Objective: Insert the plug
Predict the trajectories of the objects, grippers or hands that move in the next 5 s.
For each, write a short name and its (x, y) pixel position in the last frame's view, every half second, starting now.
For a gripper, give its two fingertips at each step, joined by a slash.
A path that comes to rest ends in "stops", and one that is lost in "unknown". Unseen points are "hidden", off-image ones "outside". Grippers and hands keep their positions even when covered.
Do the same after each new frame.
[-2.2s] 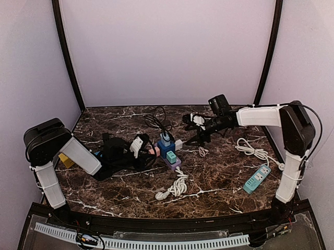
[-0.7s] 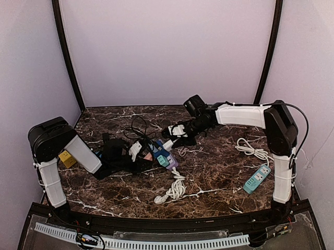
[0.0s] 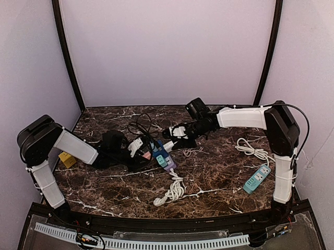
light blue charger with black cable: (145, 131) (146, 132) (147, 130) (149, 130) (151, 130) (151, 130) (153, 130) (152, 129) (152, 129) (152, 129) (155, 124)
robot's left gripper: (147, 157)/(150, 161) (148, 157)/(149, 162) (147, 156)/(149, 161) (147, 155)/(149, 160) (147, 155)/(149, 160) (149, 154)/(151, 164) (148, 151)/(150, 166) (141, 148)/(144, 165) (109, 137)/(119, 149) (72, 133)/(84, 139) (69, 136)/(82, 141)
robot's right gripper: (172, 150)/(170, 144) (172, 151)/(170, 146) (171, 150)/(170, 145) (172, 151)/(170, 145) (171, 151)/(170, 145) (171, 155)/(171, 150) (171, 155)/(171, 149) (170, 163)/(168, 144) (169, 143)/(176, 130) (159, 170)/(173, 162) (160, 163)/(166, 160)

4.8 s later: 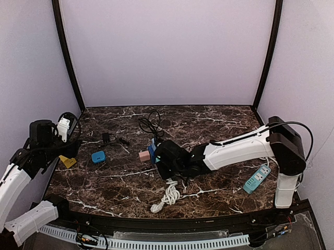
teal power strip: (257, 179) (257, 179) (257, 179) (257, 179) (257, 179) (257, 179) (257, 179) (238, 170) (212, 171) (198, 169) (192, 168)
teal strip's white cord: (257, 153) (257, 153) (257, 153) (257, 153) (257, 153) (257, 153) (257, 153) (242, 142) (222, 138) (214, 140) (213, 144)
dark blue cube socket: (157, 154) (163, 137) (177, 117) stops
purple strip's bundled white cord: (169, 196) (169, 176) (175, 148) stops
pink charger plug: (144, 156) (151, 140) (166, 118) stops
small teal charger plug: (160, 164) hidden hidden (178, 123) stops
light blue charger with black cable: (152, 129) (160, 114) (177, 97) stops
robot's left gripper: (69, 136)/(81, 141) (69, 137)/(82, 142) (69, 136)/(81, 141) (70, 120)/(83, 129) (80, 140)/(95, 150) (81, 138)/(97, 147) stops
robot's right gripper: (159, 166)/(168, 162) (165, 146)/(170, 145) (175, 120)/(186, 118) (197, 103)/(218, 101) (230, 143)/(250, 145) (248, 159)/(266, 166) (253, 170)/(269, 180) (233, 164)/(242, 167) (206, 163)/(216, 167) (188, 166)/(208, 173) (179, 155)/(188, 140)

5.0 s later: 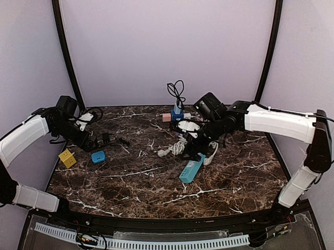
yellow cube socket adapter: (67, 159) (67, 159) (67, 159) (67, 159) (67, 159) (67, 159) (67, 159) (69, 160) (77, 158) (103, 144) (109, 150)
teal power strip: (192, 168) (194, 167) (199, 167) (192, 168) (169, 169) (160, 175) stops
teal strip's white cord: (212, 144) (214, 144) (218, 143) (215, 151) (206, 164) (200, 172) stops
robot's left gripper: (83, 137)/(97, 147) (80, 138)/(95, 148) (81, 139)/(95, 149) (81, 139)/(96, 149) (79, 139)/(94, 149) (60, 146)/(75, 154) (60, 147)/(71, 156) (64, 154)/(69, 161) (69, 154)/(74, 160) (99, 136)/(100, 148) (111, 147)/(111, 158)
robot's right gripper: (181, 159)/(187, 141) (190, 170)/(179, 155) (198, 175)/(187, 163) (199, 176)/(193, 169) (164, 175)/(166, 166) (151, 183)/(155, 168) (155, 179)/(159, 158) (152, 171)/(157, 148) (153, 161)/(161, 136) (139, 176)/(134, 150) (126, 164)/(119, 142)

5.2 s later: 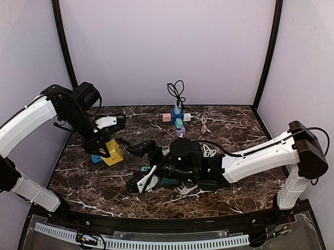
yellow cube socket adapter: (111, 152) (114, 139) (119, 128) (126, 124) (128, 124) (130, 125) (153, 125) (157, 121) (153, 116) (149, 108) (146, 102)
robot's left gripper: (108, 144)/(109, 156) (103, 128)/(99, 144) (120, 127)/(112, 140) (127, 121)/(123, 132) (125, 121)/(120, 132) (126, 114)/(117, 131) (123, 94)/(122, 134) (146, 104)/(145, 134) (150, 107)/(151, 134) (151, 111)/(153, 130) (135, 95)/(144, 103)
robot's right gripper: (134, 172)/(128, 148) (152, 153)/(158, 123) (150, 120)/(166, 100) (130, 138)/(146, 121) (123, 133)/(135, 120) (129, 134)/(137, 124) (160, 134)/(160, 116) (162, 133)/(161, 113) (158, 133)/(158, 114) (157, 134)/(158, 108) (182, 128)/(192, 101)

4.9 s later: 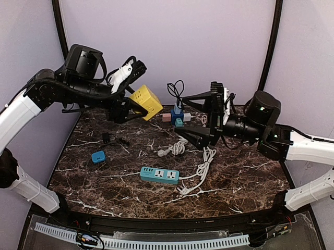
yellow cube socket adapter: (146, 103) (147, 100) (149, 102) (148, 102) (150, 104) (158, 121) (161, 135) (156, 142) (153, 148) (149, 147) (149, 149)
robot's left gripper: (140, 99)/(146, 112) (139, 102)/(149, 104) (141, 106)/(151, 106) (140, 105)/(150, 106) (143, 105)/(152, 105) (141, 101)/(147, 116) (147, 119)/(134, 153) (159, 123)/(144, 150) (157, 134)/(145, 153) (156, 139)/(146, 156) (153, 141)/(146, 158)
robot's right gripper: (175, 129)/(183, 100) (164, 132)/(178, 107) (143, 115)/(159, 92) (150, 118)/(165, 94) (144, 112)/(153, 98) (156, 127)/(157, 112) (168, 149)/(159, 135) (161, 155)/(152, 142) (158, 159)/(148, 146) (154, 157)/(146, 145) (165, 155)/(164, 132)

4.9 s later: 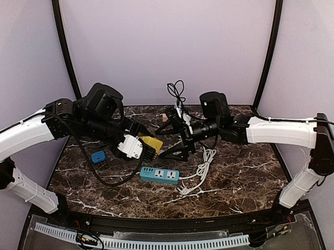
yellow cube socket adapter: (149, 147) (152, 157) (155, 165) (158, 167) stops
robot's left gripper: (153, 136)/(144, 155) (153, 153)/(150, 168) (158, 160)/(154, 172) (162, 161)/(158, 173) (162, 163)/(158, 175) (158, 165)/(157, 178) (160, 161)/(159, 180) (158, 147)/(156, 169) (130, 132)/(134, 146) (128, 155)/(130, 179) (145, 158)/(149, 178)
robot's right gripper: (160, 156)/(156, 133) (178, 154)/(183, 135) (188, 152)/(194, 136) (190, 153)/(194, 135) (191, 151)/(195, 134) (192, 151)/(196, 133) (193, 151)/(196, 134) (194, 145)/(198, 128) (166, 158)/(171, 143) (167, 175)/(168, 156) (162, 176)/(164, 158)

